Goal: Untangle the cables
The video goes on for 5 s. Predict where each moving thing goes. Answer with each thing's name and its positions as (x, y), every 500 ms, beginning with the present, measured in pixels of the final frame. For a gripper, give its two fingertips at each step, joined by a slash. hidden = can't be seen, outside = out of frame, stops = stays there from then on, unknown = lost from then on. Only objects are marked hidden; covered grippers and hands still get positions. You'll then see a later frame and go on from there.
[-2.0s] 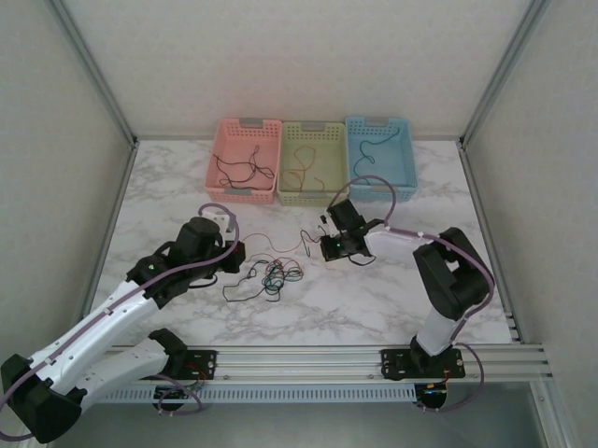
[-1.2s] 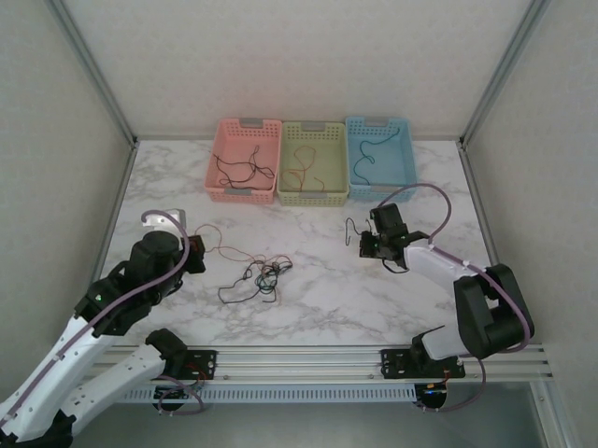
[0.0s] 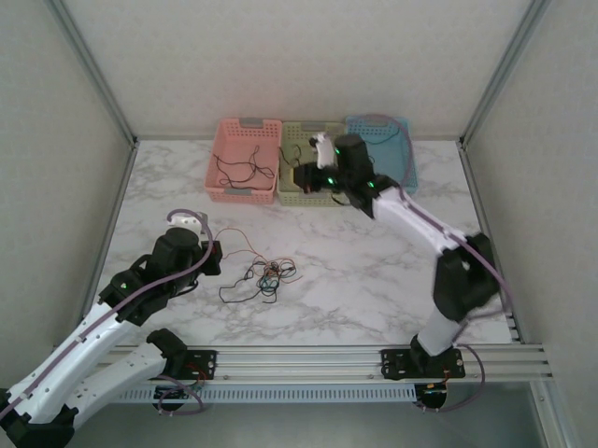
black cable: (291, 158) (249, 150) (244, 172) stops
orange cable: (260, 256) (261, 257) (261, 257) (264, 255) (267, 253) (269, 250) (270, 248) (287, 245) (293, 242) (299, 239) (303, 230)
teal cable: (270, 279) (270, 279) (270, 279) (270, 279) (270, 279) (270, 279) (270, 279) (275, 276) (276, 276) (276, 275) (283, 262)
black cable: (249, 284) (249, 284) (249, 284) (249, 284) (249, 284) (249, 284) (249, 284) (255, 279) (256, 278) (258, 277) (264, 257)
black cable: (275, 276) (275, 276) (275, 276) (275, 276) (275, 276) (275, 276) (275, 276) (278, 277) (278, 277) (279, 276) (287, 262)
robot's left gripper: (217, 239)/(217, 239) (220, 241)/(220, 241) (220, 242)/(220, 242) (228, 240)/(228, 240) (244, 235)/(244, 235) (245, 228)/(245, 228) (244, 226)/(246, 226) (225, 234)/(248, 231) (228, 267)/(251, 263) (230, 263)/(253, 259) (248, 252)/(248, 252)
robot's right gripper: (290, 173)/(291, 172) (257, 159)/(258, 159) (250, 162)/(263, 163) (281, 182)/(295, 178) (266, 256)/(275, 241) (264, 258)/(271, 247) (266, 252)/(266, 252) (289, 227)/(289, 227) (302, 222)/(302, 222) stops

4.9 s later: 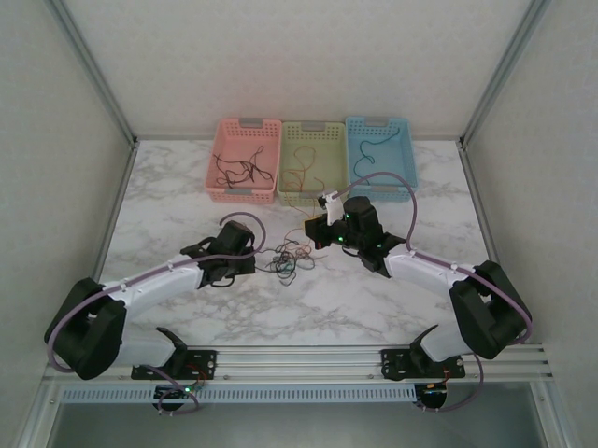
orange cable: (303, 231) (306, 228) (342, 225) (371, 229) (399, 232) (420, 231) (409, 220) (382, 154) (347, 117) (313, 155) (316, 159)
teal cable: (284, 264) (278, 254) (268, 253) (270, 250) (273, 246) (250, 240) (268, 247) (281, 253) (285, 254) stops
black cable: (264, 259) (261, 248) (248, 247) (242, 243) (237, 240) (217, 231) (235, 237) (248, 242) (252, 243) (254, 245) (255, 250)
black cable: (289, 264) (282, 253) (273, 253) (277, 250) (283, 246) (252, 240) (274, 248) (285, 254) (289, 256) (292, 256) (293, 259)
robot's left gripper: (247, 254)/(248, 254) (237, 251)/(237, 250) (217, 249)/(217, 249) (210, 247)/(210, 247) (201, 244)/(201, 244) (189, 243)/(189, 243) (205, 244)/(205, 244) (223, 248)/(224, 248) (227, 247)/(227, 247) (229, 249)/(229, 249) (230, 253)/(230, 253)
robot's right gripper: (302, 223)/(302, 223) (309, 222)/(309, 222) (371, 211)/(371, 211) (403, 217)/(403, 217) (434, 228)/(434, 228) (445, 235)/(445, 235) (424, 225)/(424, 225) (398, 140)/(398, 140) (353, 98)/(353, 98) (319, 124)/(329, 128) (327, 146)/(342, 150)

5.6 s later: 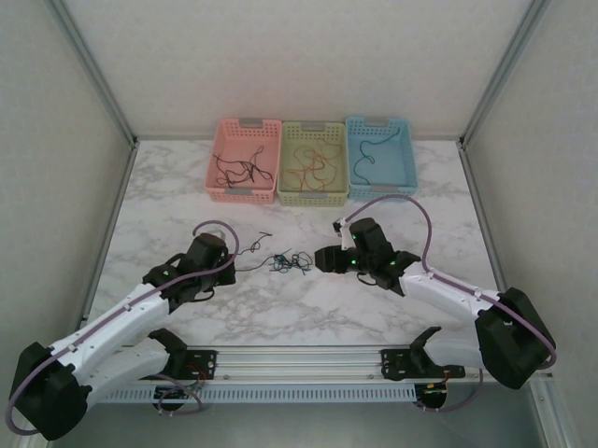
teal cable: (286, 262) (285, 264) (285, 264) (285, 264) (285, 266) (284, 267) (286, 263) (288, 258) (279, 250) (268, 240) (270, 239)
black cable: (256, 256) (256, 257) (256, 257) (256, 257) (256, 258) (257, 258) (257, 257) (258, 255) (248, 250) (236, 245) (244, 251)
black cable: (294, 262) (293, 263) (293, 264) (294, 265) (294, 265) (295, 266) (296, 263) (297, 260) (285, 252) (269, 244) (272, 247)
robot's left gripper: (230, 261)/(230, 261) (230, 261)/(230, 261) (230, 261)/(230, 261) (230, 261)/(230, 261) (230, 262)/(230, 262) (230, 262)/(231, 262) (230, 262)/(231, 262) (231, 262)/(231, 262) (220, 251)/(220, 251) (211, 257)/(211, 256) (223, 257)/(223, 257)
robot's right gripper: (314, 256)/(327, 254) (297, 252)/(307, 249) (280, 261)/(291, 256) (276, 256)/(289, 251) (277, 256)/(286, 253) (279, 254)/(283, 253) (278, 256)/(283, 255) (283, 252)/(283, 252) (339, 227)/(339, 227) (364, 227)/(364, 227) (299, 231)/(310, 231)

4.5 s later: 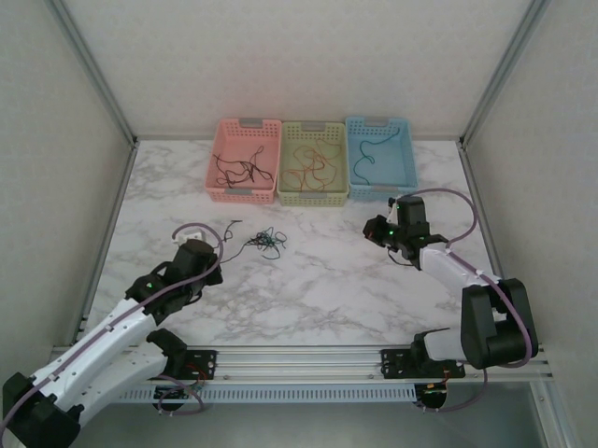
teal cable: (268, 240) (270, 239) (271, 239) (272, 240) (272, 242) (271, 243) (281, 237) (308, 218) (335, 199) (362, 175) (371, 165)
black cable: (236, 245) (244, 251) (252, 257) (258, 262) stops
black cable: (269, 244) (272, 247) (275, 251) (278, 253) stops
robot's left gripper: (211, 257)/(211, 257) (223, 257)/(223, 257) (229, 260)/(229, 260) (243, 273)/(243, 273) stops
robot's right gripper: (364, 227)/(364, 227) (298, 231)/(309, 231) (284, 231)/(298, 231) (279, 232)/(292, 231) (267, 228)/(280, 225) (256, 231)/(272, 225) (264, 236)/(276, 231) (269, 230)/(269, 230) (288, 195)/(288, 195) (359, 143)/(359, 143) (369, 140)/(383, 145)

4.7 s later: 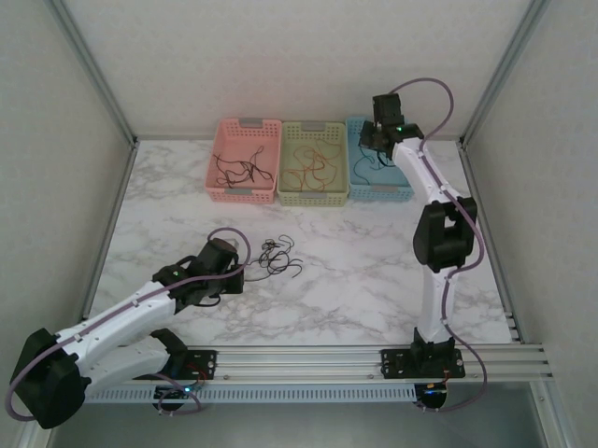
robot's left gripper: (241, 271)/(241, 271) (241, 271)/(241, 271) (240, 269)/(240, 269) (250, 268)/(250, 268) (232, 272)/(232, 272) stops
robot's right gripper: (370, 136)/(372, 137) (368, 149)/(383, 154) (327, 220)/(340, 221) (298, 245)/(310, 244) (275, 232)/(288, 230) (273, 238)/(287, 234) (274, 241)/(284, 238) (275, 241)/(287, 235) (275, 242)/(286, 235) (275, 243)/(285, 235) (280, 242)/(280, 242)

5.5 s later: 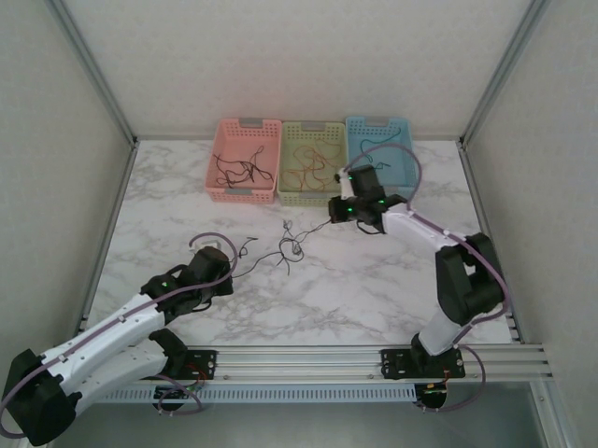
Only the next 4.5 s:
black cable: (253, 258) (260, 251) (267, 245) (266, 214) (254, 159) (247, 156) stops
black cable: (296, 242) (315, 242) (334, 242) (345, 242) (344, 242) (344, 242) (343, 242) (343, 242) (349, 271) (358, 293)
robot's left gripper: (226, 270)/(226, 270) (210, 264)/(210, 263) (229, 257)/(229, 257) (248, 249)/(248, 249) (231, 164)/(231, 164) (227, 151)/(227, 151) (219, 163)/(239, 156) (235, 190)/(256, 185) (267, 260)/(285, 260) (303, 267)/(320, 270)
robot's right gripper: (329, 208)/(329, 208) (391, 208)/(391, 208) (381, 219)/(381, 219) (367, 219)/(367, 219) (364, 223)/(364, 223) (362, 224)/(362, 224) (361, 226)/(361, 226) (357, 224)/(357, 224) (367, 220)/(367, 220) (388, 253)/(388, 253)

